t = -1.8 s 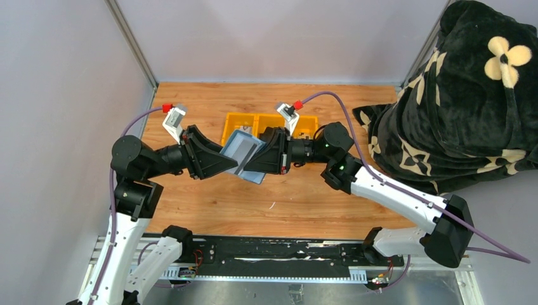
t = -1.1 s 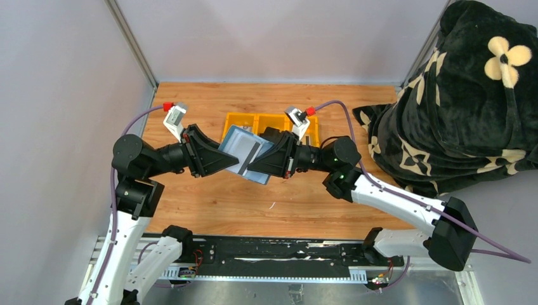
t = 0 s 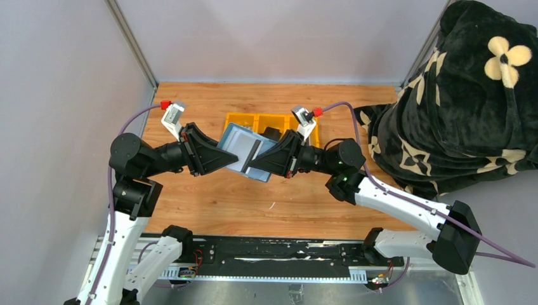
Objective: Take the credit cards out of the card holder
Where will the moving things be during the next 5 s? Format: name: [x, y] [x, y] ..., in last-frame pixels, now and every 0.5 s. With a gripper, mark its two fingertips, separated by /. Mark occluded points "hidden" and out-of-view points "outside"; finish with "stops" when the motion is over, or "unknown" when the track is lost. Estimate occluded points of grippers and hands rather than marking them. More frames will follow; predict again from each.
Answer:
blue card holder: [247, 152] [247, 149] [246, 146] [246, 145] [243, 138] [232, 141] [238, 162] [241, 165] stops
grey card with black stripe: [247, 154] [248, 154] [248, 152] [251, 151] [262, 144] [270, 132] [244, 131] [239, 134] [241, 139] stops
robot's left gripper: [237, 154]/[237, 157] [235, 149]/[235, 153] [235, 148]/[235, 151] [234, 147]/[235, 150] [227, 138]/[229, 142] [217, 139]/[220, 143] [222, 157]/[224, 163] [225, 160]/[226, 165] stops
robot's right gripper: [250, 161]/[250, 161] [246, 162]/[246, 161] [250, 157]/[248, 154] [251, 154]/[251, 154] [269, 147]/[269, 147] [275, 133]/[275, 133] [246, 132]/[246, 132] [240, 139]/[240, 139] [236, 129]/[247, 129] [263, 103]/[277, 98] [261, 145]/[264, 133]

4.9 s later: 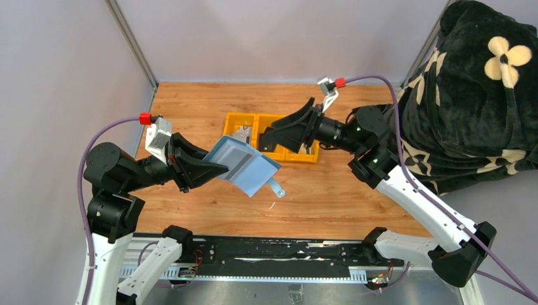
blue card holder: [243, 165] [242, 164] [241, 164] [246, 168] [246, 170] [247, 176] [248, 182] [249, 184] stops
robot's left gripper: [227, 160]/[228, 165] [228, 160]/[229, 165] [229, 157]/[230, 162] [230, 154]/[232, 162] [227, 156]/[229, 161] [231, 163]/[232, 169] [232, 167]/[232, 178] [231, 170]/[231, 182] [232, 172]/[231, 182] stops
robot's right gripper: [266, 135]/[271, 124] [260, 156]/[259, 141] [251, 162]/[251, 161] [252, 164]/[252, 164] [251, 166]/[251, 166] [254, 173]/[254, 173] [257, 181]/[257, 180] stops

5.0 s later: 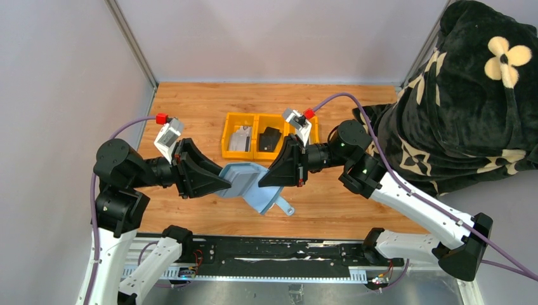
blue card holder: [250, 186] [250, 186] [247, 181] [245, 183] [245, 184] [244, 179] [244, 174] [242, 173] [242, 176] stops
white card with black stripe: hidden [239, 183] [236, 177] [234, 179] [233, 180] [233, 174] [234, 171] [233, 170] [233, 172] [232, 176] [232, 178]
robot's left gripper: [232, 175]/[231, 182] [231, 171]/[231, 180] [228, 163]/[231, 175] [230, 163]/[232, 179] [233, 176]/[232, 180] [230, 170]/[231, 174] [230, 168]/[231, 172] [230, 167]/[231, 170] [229, 161]/[234, 176] [236, 169]/[237, 180] [237, 175]/[237, 178]
robot's right gripper: [258, 182]/[258, 182] [258, 182]/[258, 182] [257, 183]/[257, 183] [254, 185]/[254, 185] [252, 185]/[252, 185] [278, 184]/[277, 164] [267, 165]/[267, 146] [255, 173]/[254, 156] [249, 174]/[249, 174] [249, 179]/[249, 179] [254, 184]/[253, 178]

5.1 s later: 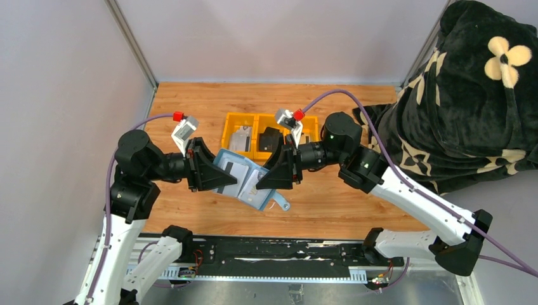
blue card holder: [244, 179] [243, 174] [242, 168] [240, 163] [240, 160] [240, 159] [242, 162] [243, 164] [243, 165] [244, 167] [241, 163]
white card with black stripe: [232, 179] [233, 174] [233, 169] [234, 164] [234, 163] [234, 162] [240, 167] stops
robot's left gripper: [237, 175]/[237, 178] [232, 162]/[234, 165] [232, 158]/[235, 161] [234, 157]/[236, 159] [236, 152]/[237, 154] [237, 154]/[238, 157] [238, 159]/[238, 161] stops
robot's right gripper: [256, 186]/[255, 178] [265, 153]/[272, 139] [243, 166]/[246, 158] [242, 172]/[244, 166] [238, 170]/[238, 167] [240, 169]/[240, 169] [245, 174]/[245, 174] [247, 175]/[247, 174] [245, 172]/[245, 172] [253, 175]/[253, 175] [249, 174]/[248, 172]

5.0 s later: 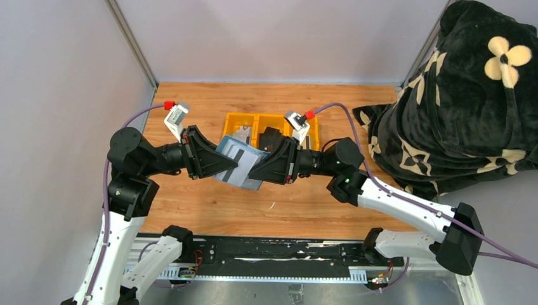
white card with black stripe: [240, 168] [239, 169] [240, 171] [243, 171] [246, 170] [254, 171] [261, 171] [264, 146] [261, 120] [245, 132] [241, 141]
robot's right gripper: [249, 174]/[248, 171] [246, 171]/[246, 171] [247, 173]/[247, 173] [252, 174]/[252, 174] [254, 176]/[252, 172] [246, 170]/[246, 169] [264, 174]/[264, 174] [299, 140]/[299, 140] [262, 121]/[262, 121] [243, 132]/[243, 132] [236, 131]/[242, 131]

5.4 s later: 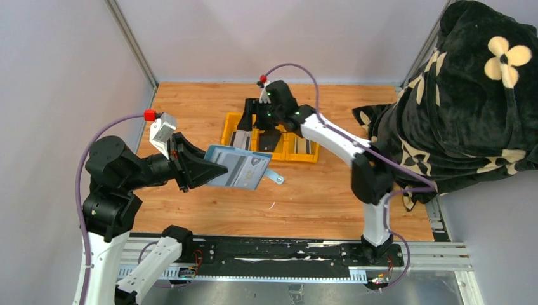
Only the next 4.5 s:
blue card holder: [237, 167] [237, 154] [238, 142] [237, 139] [223, 138] [226, 169] [223, 187] [221, 186] [224, 175] [227, 169]
robot's left gripper: [226, 162]/[228, 167] [226, 149]/[227, 153] [226, 135]/[228, 138] [225, 133]/[226, 136] [217, 126]/[228, 143] [209, 131]/[223, 162] [227, 162]/[230, 185] [230, 184]/[230, 185] [229, 170]/[229, 170] [226, 158]/[226, 158]
robot's right gripper: [237, 127]/[252, 126] [285, 137]/[291, 133] [283, 158]/[279, 143] [262, 158]/[257, 144] [247, 148]/[247, 147] [250, 168]/[250, 167] [241, 187]/[241, 186] [237, 186]/[238, 180] [247, 175]/[249, 155] [236, 165]/[236, 157]

